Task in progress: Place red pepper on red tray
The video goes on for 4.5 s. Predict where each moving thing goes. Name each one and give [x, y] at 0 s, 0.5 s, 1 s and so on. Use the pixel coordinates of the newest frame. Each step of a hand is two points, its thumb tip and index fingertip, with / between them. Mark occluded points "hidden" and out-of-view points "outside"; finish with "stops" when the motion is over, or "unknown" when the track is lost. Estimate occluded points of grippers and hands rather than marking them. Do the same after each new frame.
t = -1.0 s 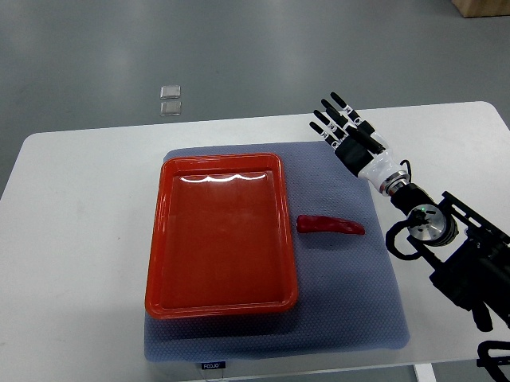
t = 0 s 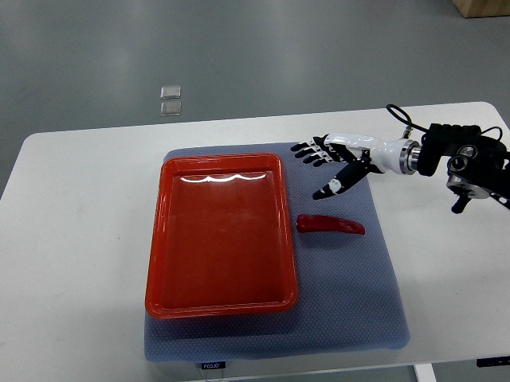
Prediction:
red pepper: [329, 224] [329, 224] [329, 224] [329, 224] [331, 228] [291, 219] [252, 209] [227, 207] [225, 218] [220, 224]
black and white robot hand: [314, 197]/[292, 149] [330, 220]/[309, 171] [333, 230]/[314, 181] [328, 240]/[310, 199] [329, 239]/[311, 215] [289, 228]/[271, 207] [248, 218]/[232, 199] [222, 207]/[207, 182] [217, 194]/[204, 152] [220, 148]/[224, 98]

